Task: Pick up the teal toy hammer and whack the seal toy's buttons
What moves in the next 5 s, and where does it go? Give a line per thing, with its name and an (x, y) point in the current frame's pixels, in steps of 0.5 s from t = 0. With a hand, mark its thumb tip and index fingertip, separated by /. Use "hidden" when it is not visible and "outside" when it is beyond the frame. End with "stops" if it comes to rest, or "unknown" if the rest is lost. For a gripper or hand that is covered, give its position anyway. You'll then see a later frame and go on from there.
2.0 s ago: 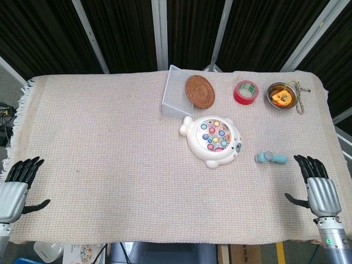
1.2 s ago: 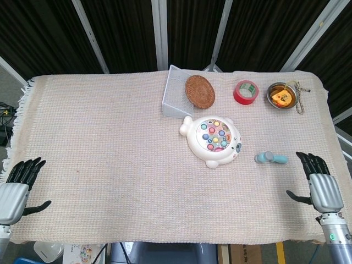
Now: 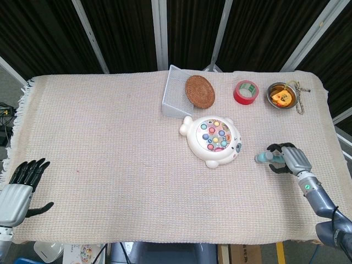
teal toy hammer: (271, 158) (271, 158) (271, 158) (269, 157) (268, 156) (268, 156) (263, 150) (244, 138) (234, 139) stops
right robot hand: (269, 164)/(267, 149) (268, 162)/(265, 152) (268, 161)/(267, 152) (266, 161)/(265, 151) (266, 160)/(266, 150) (267, 159)/(268, 150) (261, 152)/(262, 143) (243, 142)/(241, 131) (233, 142)/(230, 132) stops

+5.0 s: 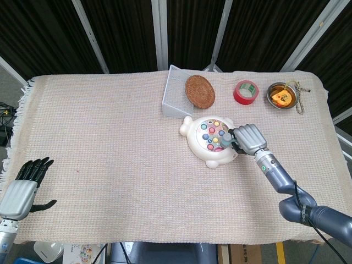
teal toy hammer: (233, 140) (238, 136) (255, 142) (261, 146) (264, 149) (265, 151) (265, 152) (266, 153) (267, 156) stops
right robot hand: (233, 143)/(229, 132) (237, 140)/(234, 130) (253, 145)/(252, 135) (259, 150)/(260, 140) (262, 152)/(262, 142) (262, 154)/(263, 144) (263, 155)/(264, 145) (264, 157)/(265, 147) (263, 161)/(264, 148) (263, 161)/(260, 145) (261, 163)/(257, 138)

